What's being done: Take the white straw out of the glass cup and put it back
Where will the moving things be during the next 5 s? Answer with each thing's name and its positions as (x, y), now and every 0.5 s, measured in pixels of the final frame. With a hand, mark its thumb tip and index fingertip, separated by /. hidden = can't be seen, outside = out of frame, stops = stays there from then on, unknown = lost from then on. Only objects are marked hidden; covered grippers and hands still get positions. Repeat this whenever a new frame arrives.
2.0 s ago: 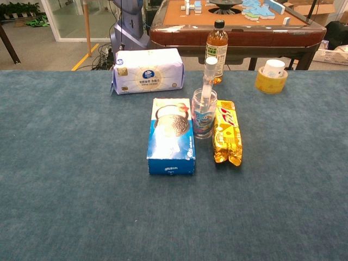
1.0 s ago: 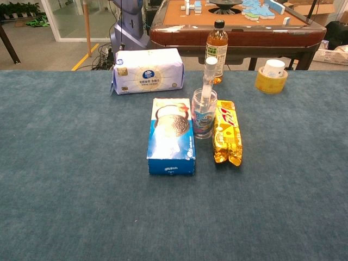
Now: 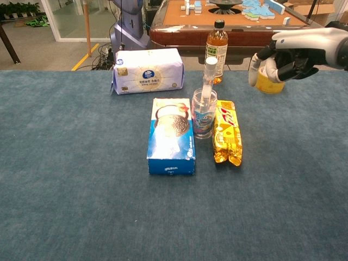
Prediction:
clear tube-like straw with white cap: (207, 94) (207, 94) (203, 93) (200, 92) (198, 90) stops
five-fingered robot hand: (270, 60)/(252, 85) (241, 70)/(227, 94) (225, 74)/(210, 98) (220, 71)/(206, 94) (219, 68)/(205, 90) (231, 59)/(217, 78) (227, 82)/(228, 70) (209, 85)/(212, 70) (199, 88)/(204, 75) (193, 89)/(198, 75) (194, 87)/(198, 74)

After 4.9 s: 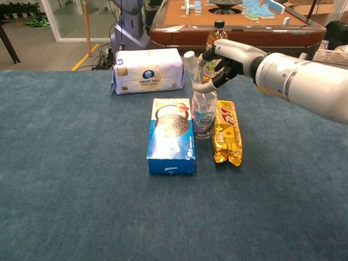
clear tube-like straw with white cap: (198, 90) (200, 84) (210, 67) (226, 46) (243, 44) (262, 38) (273, 40) (273, 44) (292, 49) (297, 59) (283, 56)
five-fingered robot hand: (194, 88)/(198, 75) (195, 82)/(201, 68) (205, 64)/(211, 51) (224, 42)/(229, 31) (244, 43)/(247, 33) (259, 36)/(262, 27) (270, 39)/(273, 29) (276, 39)/(276, 29) (291, 45)/(290, 35) (296, 58)/(295, 47) (285, 50)/(283, 41)

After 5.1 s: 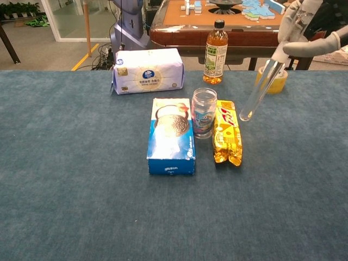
clear tube-like straw with white cap: (281, 55) (292, 72) (286, 61) (289, 70) (294, 70) (285, 58) (295, 66) (257, 35) (229, 27) (219, 46) (215, 67)
five-fingered robot hand: (283, 48)/(282, 40) (291, 70)/(289, 60) (287, 60)/(285, 50) (289, 68)/(288, 58) (294, 69)/(293, 59) (285, 58)/(283, 48) (294, 66)/(293, 56) (258, 30)/(262, 19) (228, 21)/(233, 11) (217, 42)/(222, 31) (212, 64)/(217, 53)

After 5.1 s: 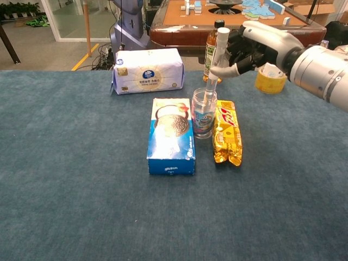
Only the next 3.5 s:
clear tube-like straw with white cap: (214, 72) (212, 85) (212, 89) (210, 91) (207, 94) stops
five-fingered robot hand: (211, 70)/(216, 59) (209, 83)/(215, 71) (210, 87)/(216, 75) (210, 90)/(215, 72) (213, 92)/(215, 61) (241, 74)/(239, 51) outside outside

